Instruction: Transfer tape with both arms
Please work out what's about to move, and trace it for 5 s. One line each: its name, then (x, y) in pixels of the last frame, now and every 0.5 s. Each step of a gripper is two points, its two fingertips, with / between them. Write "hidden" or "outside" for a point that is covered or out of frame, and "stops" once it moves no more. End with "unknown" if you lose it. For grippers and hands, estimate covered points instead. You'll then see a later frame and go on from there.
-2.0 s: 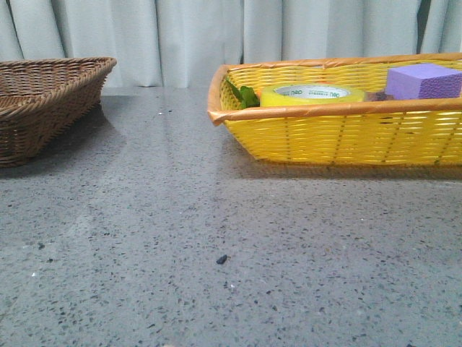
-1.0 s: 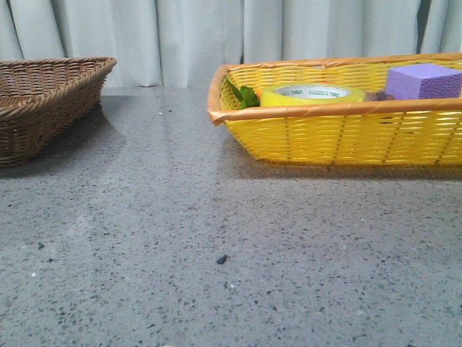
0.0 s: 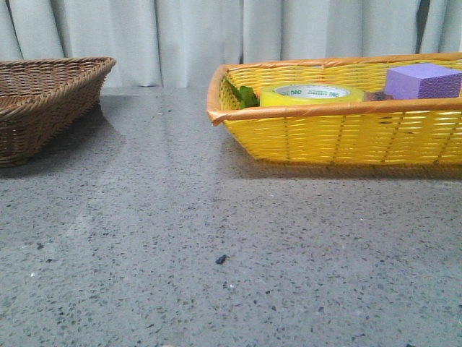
yellow tape roll: (313, 114) (313, 114) (313, 114) (313, 114) (313, 114) (313, 114) (313, 114) (313, 114) (314, 114) (325, 113) (331, 104)
right gripper: outside outside outside outside outside outside (297, 27)/(352, 32) (273, 89)/(320, 93) (271, 120)/(305, 122) (278, 123)/(296, 124) (280, 111)/(292, 112)

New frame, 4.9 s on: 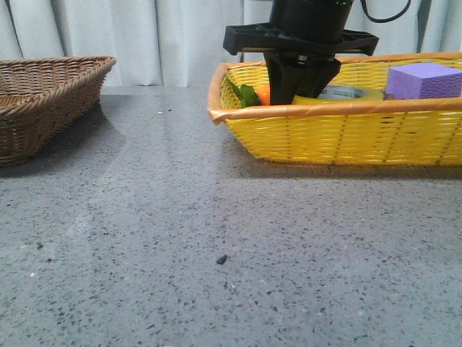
yellow tape roll: (332, 113) (325, 70) (222, 2) (141, 64) (135, 102) (118, 148) stops
left gripper: outside outside outside outside outside outside outside outside outside (144, 81)/(105, 72) (155, 144)/(124, 128)
right gripper: (282, 121)/(294, 122) (272, 70)/(286, 72) outside (77, 74)/(96, 73) (74, 116)/(94, 114) (62, 129)/(109, 119) outside outside outside outside outside

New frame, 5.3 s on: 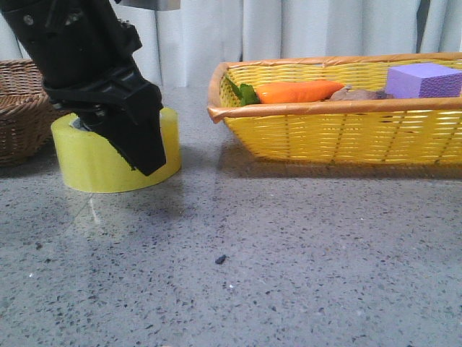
yellow tape roll: (118, 148) (110, 140) (81, 47) hidden (6, 91) (7, 94) (9, 99) stops
left gripper: (156, 170)/(129, 153) (152, 157)/(134, 146) (119, 52)/(104, 48) outside (14, 99)/(1, 94) (18, 89)/(1, 85) (22, 76)/(0, 72) outside outside outside outside

